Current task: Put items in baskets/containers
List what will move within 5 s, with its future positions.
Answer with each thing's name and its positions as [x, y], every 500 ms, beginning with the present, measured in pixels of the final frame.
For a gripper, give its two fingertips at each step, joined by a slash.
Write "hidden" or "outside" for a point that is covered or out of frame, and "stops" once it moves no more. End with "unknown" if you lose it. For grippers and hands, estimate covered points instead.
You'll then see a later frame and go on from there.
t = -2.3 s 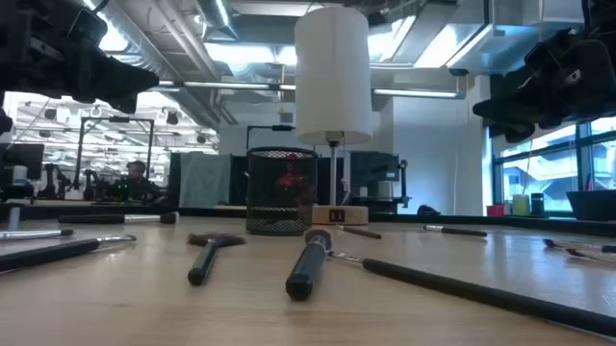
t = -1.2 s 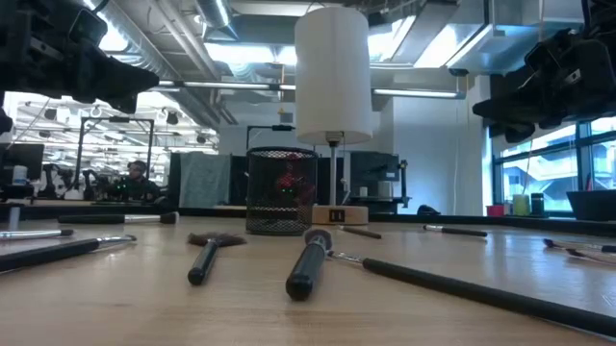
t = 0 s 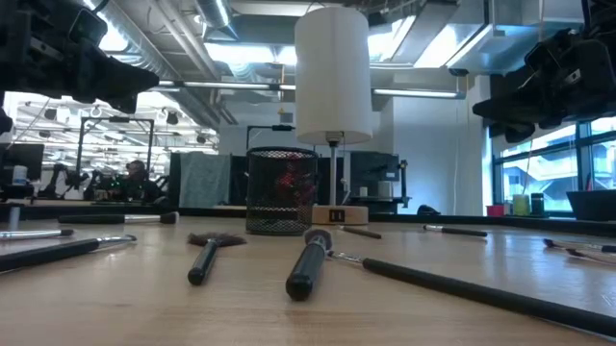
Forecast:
black brush with silver ferrule: [455, 231] [455, 231] [455, 231] [455, 231] [455, 231] [455, 231] [455, 231] [455, 231] [463, 230] [449, 229] [402, 226]
robot's left gripper: [158, 82]/[155, 80] [158, 82]/[155, 80] [158, 82]/[155, 80] [158, 82]/[155, 80] [158, 83]/[155, 81] [167, 90]/[165, 89] [170, 91]/[169, 90] [163, 89]/[161, 87] [169, 69]/[168, 67] [161, 19]/[161, 17] [192, 61]/[193, 59]
robot's right gripper: [475, 108]/[475, 109] [475, 108]/[475, 109] [475, 108]/[475, 109] [475, 104]/[474, 105] [464, 123]/[464, 124] [451, 163]/[452, 163] [431, 193]/[438, 195] [435, 228]/[444, 228] [458, 253]/[460, 253] [417, 202]/[418, 203] [372, 141]/[372, 141]

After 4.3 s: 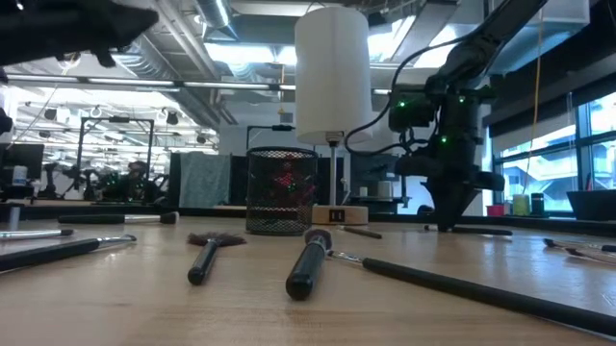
black brush with silver ferrule: [468, 230] [421, 227] [374, 225] [347, 223] stops
black brush with rounded bristles: [597, 248] [597, 248] [597, 248] [597, 248] [597, 248] [597, 248] [597, 248] [596, 248] [594, 247] [563, 238] [415, 193]
thin black detail brush: [359, 232] [359, 232] [359, 232] [353, 232] [337, 232] [326, 232] stops
robot's left gripper: [158, 14]/[158, 12] [182, 65]/[183, 64] [220, 85]/[222, 85] [269, 108]/[272, 108] [290, 132]/[293, 131] [281, 87]/[282, 87] [261, 81]/[263, 81] [259, 83]/[261, 84] [254, 84]/[255, 85] [250, 87]/[252, 88] [246, 84]/[248, 86]
robot's right gripper: [449, 242]/[451, 242] [380, 148]/[380, 148] [388, 162]/[390, 163] [404, 190]/[407, 190] [416, 218]/[419, 220] [492, 187]/[497, 188] [554, 205]/[569, 208] [573, 249]/[593, 253] [613, 280]/outside [508, 227]/[510, 228] [317, 74]/[318, 75]

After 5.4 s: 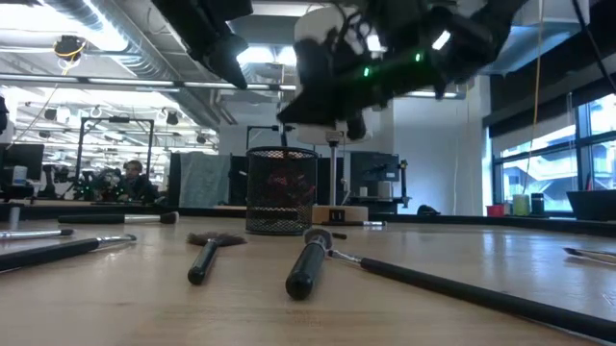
black brush with silver ferrule: [348, 223] [348, 223] [348, 223] [348, 223] [348, 223] [348, 223] [348, 223] [373, 222] [393, 165] [372, 120] [335, 96]
black brush with rounded bristles: [286, 155] [283, 158] [280, 180] stops
thin black detail brush: [324, 233] [324, 233] [332, 232] [343, 232] stops
robot's left gripper: [242, 85]/[244, 87] [238, 88]/[240, 90] [233, 92]/[235, 94] [227, 107]/[228, 108] [228, 108]/[230, 110] [228, 108]/[230, 110] [229, 109]/[230, 110] [230, 109]/[231, 110] [230, 109]/[231, 110] [248, 93]/[249, 94] [290, 67]/[286, 74]
robot's right gripper: [280, 117]/[281, 118] [278, 123]/[287, 129] [292, 98]/[302, 110] [364, 161]/[372, 160] [387, 191]/[384, 189] [382, 211]/[380, 207] [385, 226]/[384, 224] [412, 237]/[412, 237] [459, 191]/[459, 191] [398, 84]/[399, 86] [369, 90]/[370, 92]

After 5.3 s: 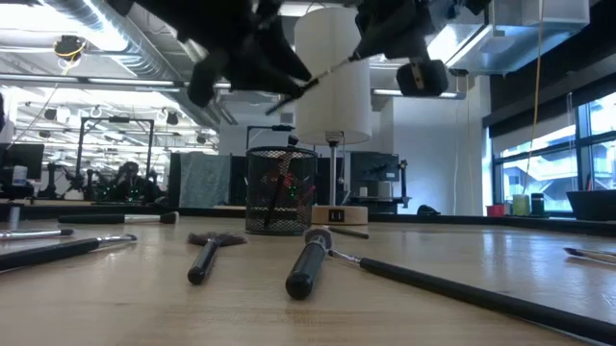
black brush with silver ferrule: [315, 83] [323, 106] [322, 127] [305, 133] [297, 131] [292, 147] [272, 177] [269, 183] stops
robot's left gripper: [310, 81]/[303, 96] [306, 84]/[301, 100] [261, 53]/[261, 70] [231, 33]/[236, 44] [225, 40]/[230, 51] [225, 41]/[230, 51] [238, 57]/[241, 62] [248, 119]/[251, 121] [269, 172]/[268, 176] [270, 195]/[263, 200] [269, 194]/[265, 198]
robot's right gripper: [355, 59]/[355, 60] [373, 90]/[374, 91] [364, 104]/[364, 105] [338, 102]/[339, 103] [339, 102]/[339, 103] [336, 108]/[338, 111] [336, 81]/[341, 94] [415, 149]/[422, 152] [422, 167]/[424, 169] [432, 173]/[429, 174] [416, 155]/[414, 158]

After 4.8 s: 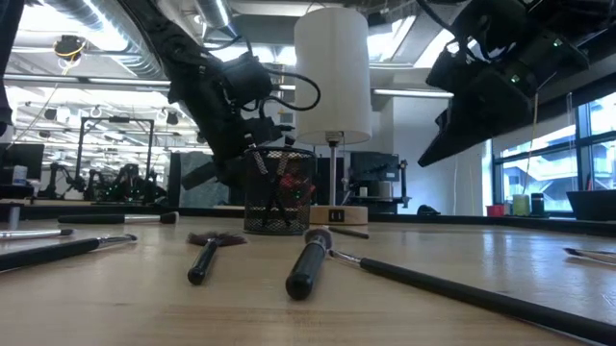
slim black makeup brush: hidden hidden hidden hidden hidden hidden hidden [237, 223] [260, 157] [283, 92] [296, 73]
robot's left gripper: [266, 198]/[260, 203] [266, 197]/[261, 201] [273, 194]/[264, 200] [271, 220]/[255, 229] [263, 230]/[252, 235] [255, 235]/[250, 237] [231, 232]/[227, 233] [226, 235]/[222, 236] [236, 188]/[235, 188] [279, 86]/[280, 85] [296, 77]/[297, 76]
robot's right gripper: [422, 163]/[420, 164] [426, 165]/[424, 168] [436, 164]/[432, 169] [438, 165]/[434, 170] [437, 163]/[433, 169] [436, 163]/[434, 169] [436, 163]/[433, 169] [426, 150]/[424, 158] [417, 144]/[416, 152] [410, 139]/[409, 147] [412, 142]/[411, 149]

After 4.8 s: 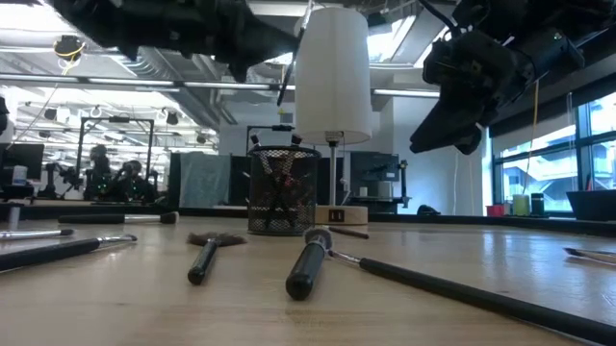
slim black makeup brush: [295, 52] [297, 105] [282, 188] stops
thin black detail brush: [345, 232] [345, 232] [345, 232] [345, 232] [344, 232] [348, 231] [373, 231] [398, 231] [413, 231] [413, 232] [426, 230]
robot's left gripper: [298, 47]/[298, 46] [300, 99]/[301, 97] [293, 109]/[299, 104] [255, 89]/[263, 83] [224, 128]/[231, 128] [216, 139]/[222, 139] [216, 139]/[222, 139] [210, 145]/[216, 145] stops
robot's right gripper: [412, 142]/[412, 150] [404, 137]/[405, 144] [396, 169]/[400, 176] [370, 159]/[375, 166] [337, 191]/[344, 196] [339, 233]/[347, 234] [415, 260]/[415, 259] [482, 230]/[482, 230] [426, 216]/[431, 215] [379, 224]/[387, 221] [397, 249]/[398, 248]

